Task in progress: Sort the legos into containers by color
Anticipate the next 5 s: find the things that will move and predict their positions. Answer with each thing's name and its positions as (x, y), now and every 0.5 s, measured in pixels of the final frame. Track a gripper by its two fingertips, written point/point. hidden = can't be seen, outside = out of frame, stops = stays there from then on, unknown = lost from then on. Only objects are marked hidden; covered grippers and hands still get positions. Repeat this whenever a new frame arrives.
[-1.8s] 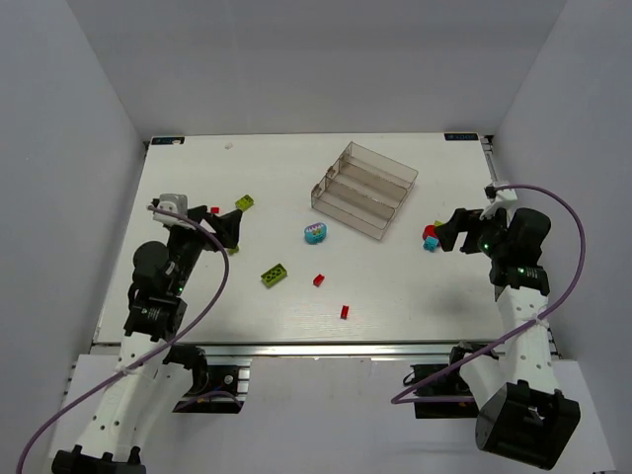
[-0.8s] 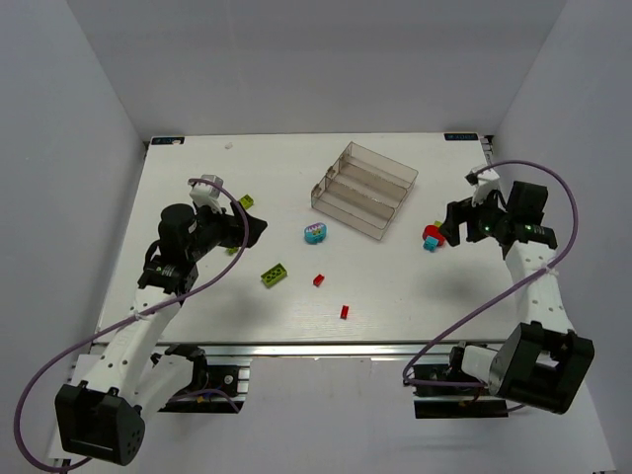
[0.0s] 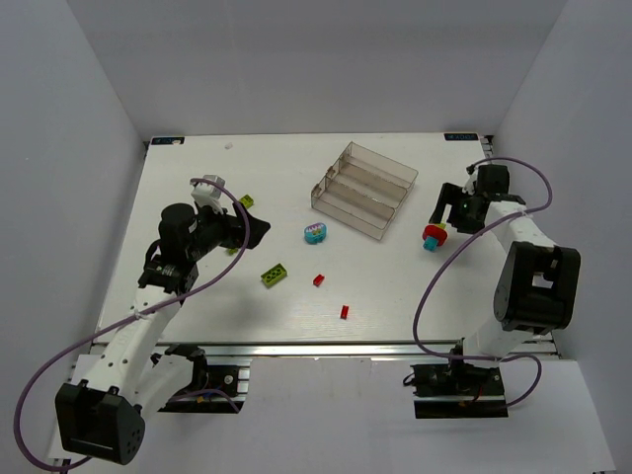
small blue brick: (431, 244) (431, 244) (431, 244) (430, 244) (428, 244) (422, 220) (409, 195) (391, 172) (390, 168) stops
large rounded red brick: (434, 235) (434, 235) (434, 235) (434, 235) (433, 236) (427, 210) (414, 185) (398, 166) stops
small lime brick: (438, 226) (438, 226) hidden hidden hidden hidden hidden (400, 152) hidden hidden hidden
robot's left gripper: (243, 220)/(269, 224) (245, 220)/(270, 225) (245, 221)/(270, 225) (245, 221)/(270, 225) (245, 221)/(270, 225) (250, 220)/(273, 226) (304, 222)/(319, 230) (355, 197)/(381, 204) (363, 173)/(394, 178) (372, 171)/(403, 172) (375, 174)/(396, 174)
robot's right gripper: (431, 221)/(457, 230) (422, 223)/(448, 233) (421, 231)/(448, 240) (420, 231)/(445, 239) (422, 235)/(445, 241) (419, 227)/(440, 232) (396, 179)/(411, 185) (387, 153)/(392, 169) stops

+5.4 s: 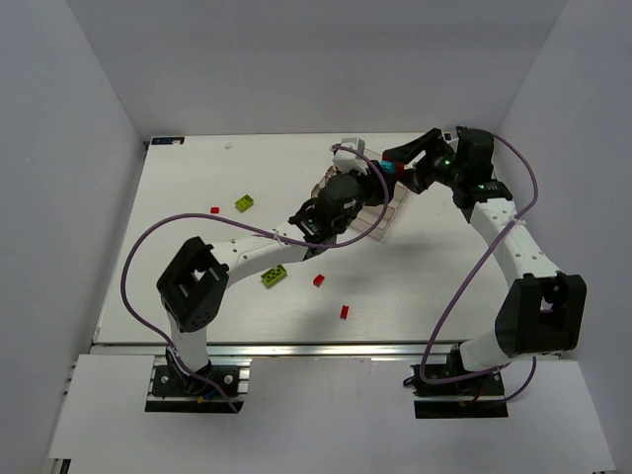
small blue brick: (388, 168) (386, 170) (385, 171) (380, 175) (369, 180) (355, 187) (344, 195) (349, 210) stops
large rounded red brick: (395, 165) (395, 167) (396, 167) (403, 169) (412, 171) (422, 174) (430, 177) (427, 178) (409, 191) (395, 217) (378, 227)
small lime brick: hidden hidden hidden hidden hidden hidden hidden hidden (410, 179) (389, 209) (371, 218)
robot's left gripper: (376, 174)/(395, 175) (380, 171)/(392, 171) (381, 172)/(393, 173) (375, 177)/(387, 179) (356, 179)/(367, 177) (339, 183)/(348, 176) (340, 194)/(348, 187) (338, 199)/(352, 186) (332, 190)/(346, 185) (331, 198)/(352, 198) (346, 209)/(365, 207)
robot's right gripper: (385, 153)/(392, 172) (385, 156)/(392, 174) (385, 156)/(392, 174) (395, 158)/(403, 176) (405, 152)/(419, 166) (412, 170)/(428, 179) (419, 171)/(435, 181) (418, 172)/(434, 181) (400, 192)/(409, 185) (390, 232)/(392, 209) (377, 238)/(376, 212)

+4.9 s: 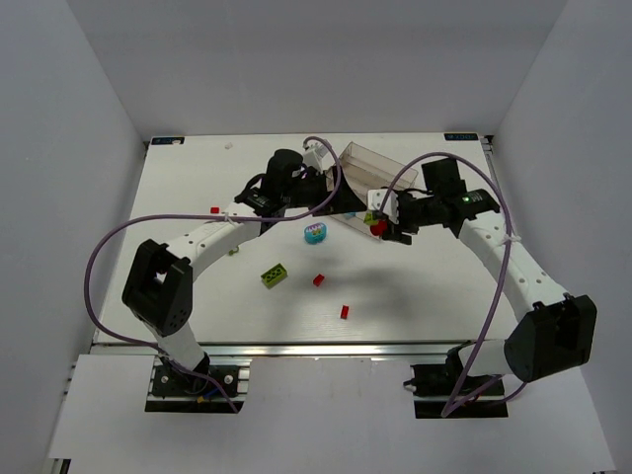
large rounded red brick: (379, 226) (372, 229) (369, 231) (367, 231) (367, 231) (366, 230) (365, 229) (363, 225) (373, 221) (386, 211) (414, 190)
small lime brick: (371, 218) hidden hidden hidden hidden hidden hidden hidden hidden hidden (353, 182)
robot's left gripper: (345, 209)/(365, 207) (348, 215)/(364, 213) (352, 222)/(365, 219) (357, 222)/(366, 220) (359, 223)/(367, 221) (360, 223)/(367, 221) (357, 220)/(364, 219) (354, 216)/(362, 215) (346, 212)/(354, 212) (343, 190)/(352, 190) (349, 184)/(359, 182)
robot's right gripper: (378, 236)/(378, 211) (373, 239)/(371, 214) (370, 241)/(368, 216) (369, 241)/(367, 216) (368, 240)/(366, 215) (368, 239)/(367, 214) (368, 237)/(366, 212) (366, 233)/(365, 208) (376, 230)/(376, 205) (383, 217)/(391, 194) (405, 189)/(427, 180)

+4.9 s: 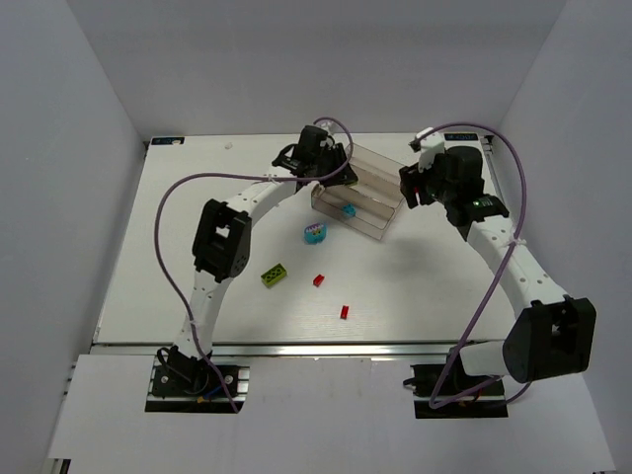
large rounded red brick: (415, 190) (412, 190) (411, 192) (411, 192) (410, 176) (402, 152) (398, 158) (393, 163) (379, 167) stops
small lime brick: (353, 183) (356, 180) hidden hidden (371, 182) stops
robot's left gripper: (348, 181)/(357, 178) (352, 178)/(361, 176) (359, 163)/(367, 161) (357, 169)/(368, 166) (355, 168)/(371, 164) (290, 173)/(312, 175) (256, 212)/(283, 215) (251, 215)/(280, 218) (258, 217)/(258, 217) (234, 226)/(257, 225) (220, 229)/(242, 228)
robot's right gripper: (402, 189)/(423, 177) (402, 191)/(423, 183) (400, 195)/(421, 186) (400, 196)/(421, 188) (399, 192)/(420, 185) (391, 151)/(411, 154) (386, 159)/(406, 163) (384, 159)/(408, 163) (378, 186)/(388, 180) (357, 302)/(348, 276) (350, 306)/(336, 294)

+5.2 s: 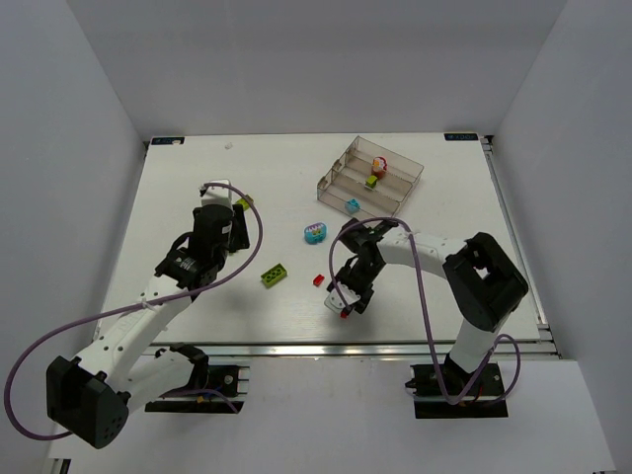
narrow red brick: (345, 312) hidden hidden hidden hidden (403, 170) (399, 175) stops
small red brick: (319, 280) (319, 280) (319, 280) (319, 280) (319, 280) (319, 280) hidden hidden hidden (387, 155) (376, 150)
robot's left gripper: (220, 229)/(242, 228) (220, 229)/(243, 228) (232, 232)/(256, 232) (279, 249)/(299, 257) (291, 259)/(312, 270) (296, 265)/(320, 277) (315, 273)/(325, 278) (309, 277)/(324, 285) (330, 258)/(334, 260) (384, 156)/(388, 156) (377, 152)/(380, 151)
robot's right gripper: (349, 307)/(333, 296) (348, 316)/(335, 309) (344, 317)/(340, 315) (364, 221)/(365, 217) (394, 152)/(398, 151) (395, 166)/(412, 163) (406, 170)/(409, 170) (407, 180)/(413, 178) (424, 183)/(424, 183) (450, 183)/(450, 183) (458, 182)/(458, 182)

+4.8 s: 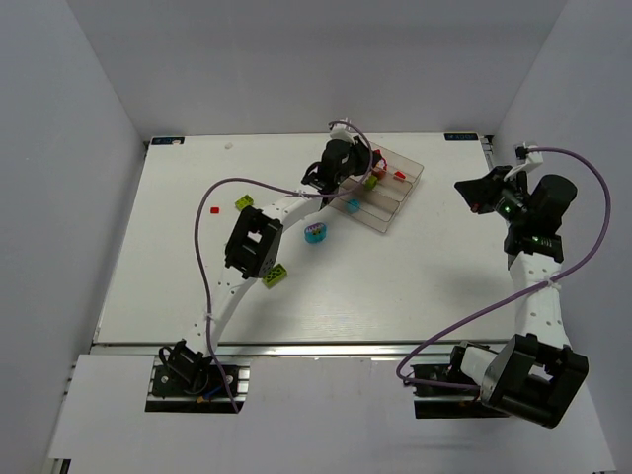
small red brick: (377, 152) (373, 145) hidden (357, 161) stops
square lime brick: (244, 202) (244, 202) (244, 202) (244, 202) (244, 202) (244, 202) (244, 202) (244, 202) (245, 202) (258, 198) hidden
robot's left gripper: (376, 157)/(380, 156) (372, 149)/(376, 148) (365, 154)/(381, 150) (342, 133)/(342, 133) (210, 198)/(233, 179) (204, 214)/(215, 196) (212, 216)/(221, 200) (211, 218)/(218, 204) (209, 215)/(211, 212) (249, 202)/(252, 199) (329, 159)/(330, 158)
robot's right gripper: (457, 182)/(457, 182) (458, 184)/(458, 184) (459, 185)/(459, 185) (427, 198)/(430, 196) (403, 201)/(411, 198) (404, 204)/(413, 201) (404, 204)/(413, 201) (406, 204)/(415, 201) (410, 203)/(418, 201) stops

